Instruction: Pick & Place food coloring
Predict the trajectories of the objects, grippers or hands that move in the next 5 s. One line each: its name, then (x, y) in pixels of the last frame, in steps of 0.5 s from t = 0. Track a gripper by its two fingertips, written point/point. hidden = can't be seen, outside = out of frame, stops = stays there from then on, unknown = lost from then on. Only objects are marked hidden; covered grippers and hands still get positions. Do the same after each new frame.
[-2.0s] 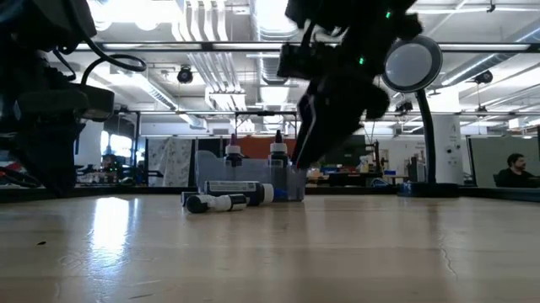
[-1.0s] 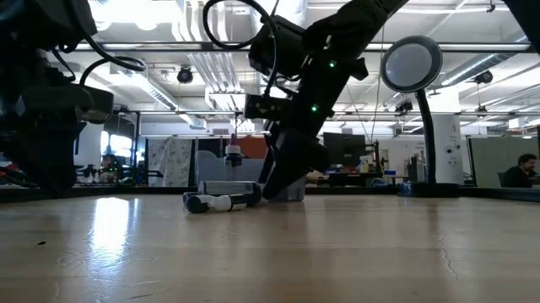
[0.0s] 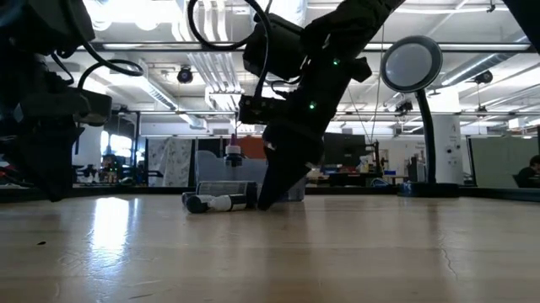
large blue-capped food coloring bottle: (236, 194) (235, 194) (277, 170) (438, 138) (518, 141) hidden hidden hidden hidden hidden (453, 126)
robot's left gripper: (58, 196)/(67, 194) (57, 197)/(66, 194) (58, 196)/(66, 194) (71, 192)/(80, 190) (79, 188)/(87, 187) (79, 188)/(85, 188) (78, 189)/(85, 188) (78, 189)/(84, 188) (75, 190)/(79, 190) stops
robot's right gripper: (262, 210)/(265, 204) (259, 209)/(264, 206) (312, 175)/(312, 174) (429, 105)/(440, 112) outside outside (491, 139)/(500, 140) (527, 77)/outside outside outside outside

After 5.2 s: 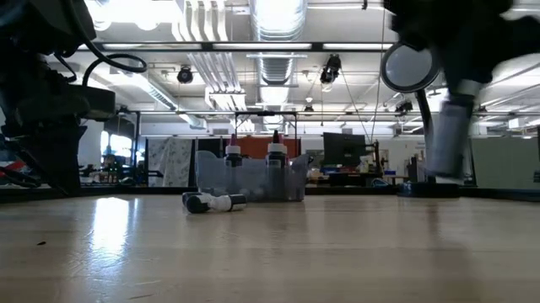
large blue-capped food coloring bottle: (453, 126) (307, 95) (273, 116) (269, 136) (267, 153) (264, 171) stops
large black-capped food coloring bottle: (276, 168) (276, 168) (280, 168) (282, 168) (283, 168) (284, 168) (285, 168) (287, 168) stops
robot's left gripper: (70, 192)/(76, 191) (65, 193)/(76, 188) (52, 194)/(67, 186) (59, 190)/(74, 181) (59, 190)/(76, 181) (63, 189)/(80, 179) (65, 188)/(82, 179) (67, 187)/(83, 178) (76, 183)/(90, 176) (135, 171)/(137, 163) (111, 172)/(112, 160)
robot's right gripper: (464, 99)/(479, 104) (306, 66)/(313, 73) (272, 93)/(274, 95) (270, 117)/(270, 116) (268, 140)/(268, 138) (271, 147)/(270, 146) (271, 148)/(270, 149) (274, 149)/(273, 146) (271, 100)/(270, 107) (287, 165)/(270, 169) (212, 176)/(206, 171)

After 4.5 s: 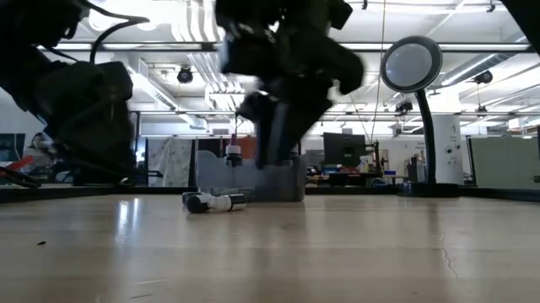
small dark green white-capped bottle: (228, 203) (233, 202) (238, 202) (241, 201) stops
small amber white-capped bottle: (199, 204) (192, 204) (185, 204) stops
robot's left gripper: (135, 171)/(137, 163) (111, 172)/(112, 160) (101, 178)/(105, 162) (101, 177)/(106, 161) (104, 176)/(108, 161) (104, 176)/(106, 162) (103, 177)/(105, 163) (101, 180)/(104, 167) (100, 182)/(102, 170) (95, 186)/(97, 174) (94, 187)/(95, 175)
robot's right gripper: (287, 165)/(270, 169) (212, 176)/(206, 171) (227, 216)/(219, 208) (225, 153)/(229, 151) (280, 155)/(297, 160) (249, 166)/(273, 175) (240, 160)/(268, 174) (225, 171)/(254, 185) (222, 188)/(243, 192) (251, 200)/(268, 198) (275, 126)/(282, 128)

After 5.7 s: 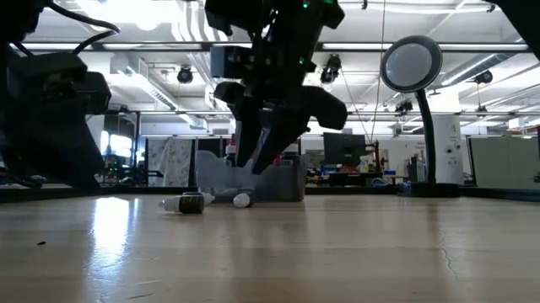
small dark green white-capped bottle: (243, 199) (243, 199) (252, 199) (254, 199) (255, 199) (253, 198) (248, 197) (244, 195) stops
small amber white-capped bottle: (183, 205) (183, 205) (183, 205) (183, 205) (183, 205) (183, 205) (183, 205) (183, 205) (183, 205) (183, 205) (173, 197)
robot's left gripper: (95, 186)/(101, 173) (102, 180)/(113, 162) (115, 160)/(128, 138) (120, 154)/(133, 131) (119, 158)/(129, 139) (117, 160)/(128, 141) (117, 160)/(128, 142) (117, 161)/(128, 142) (147, 155)/(140, 152) (166, 195)/(156, 199) (187, 213)/(182, 217)
robot's right gripper: (256, 171)/(242, 163) (249, 183)/(235, 175) (251, 203)/(235, 194) (241, 157)/(239, 154) (262, 189)/(265, 188) (259, 212)/(267, 210) (225, 95)/(227, 97) (240, 109)/(251, 116) (303, 123)/(306, 127) (315, 124)/(326, 129) (316, 129)/(328, 132)

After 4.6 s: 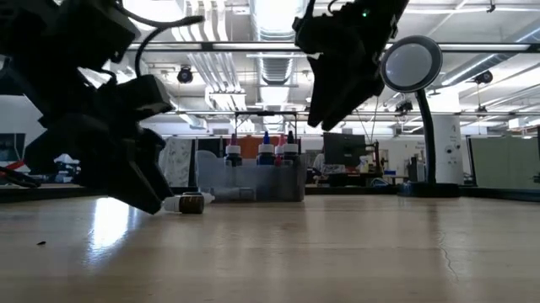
small amber white-capped bottle: (183, 205) (170, 195) (165, 187) (192, 190) (219, 193) stops
small black white-capped bottle: (197, 199) (197, 199) (197, 199) (197, 199) (197, 199) (197, 199) (197, 199) (206, 197) (214, 195) stops
robot's left gripper: (169, 202)/(160, 208) (186, 215)/(182, 218) (193, 146)/(192, 146) (227, 139)/(230, 139) (194, 143)/(202, 139) (197, 189)/(205, 190) (197, 202)/(202, 203) (215, 101)/(217, 99) (220, 124)/(225, 123) (192, 47)/(195, 41) (152, 35)/(154, 23)
robot's right gripper: (314, 127)/(326, 131) (318, 131)/(329, 134) (317, 126)/(329, 126) (322, 121)/(333, 120) (322, 132)/(332, 129) (327, 139)/(337, 136) (339, 149)/(347, 145) (341, 128)/(350, 125) (346, 129)/(355, 128) (348, 115)/(350, 124) (350, 21)/(355, 42)

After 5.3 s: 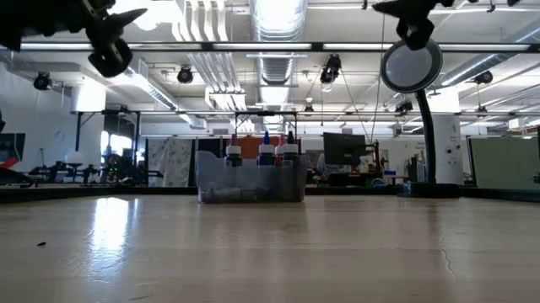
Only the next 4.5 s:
robot's left gripper: (151, 18)/(145, 0) (129, 35)/(120, 18) (119, 99)/(112, 84) (119, 65)/(110, 49) (119, 68)/(110, 52) (115, 77)/(105, 61) (115, 83)/(106, 67) stops
robot's right gripper: outside/(372, 10) outside/(410, 27) (432, 27)/(419, 56) (434, 66)/(421, 91) (435, 59)/(421, 85) (434, 59)/(421, 85) (437, 60)/(423, 85) (440, 65)/(422, 74) (440, 67)/(422, 81) (440, 67)/(422, 81)

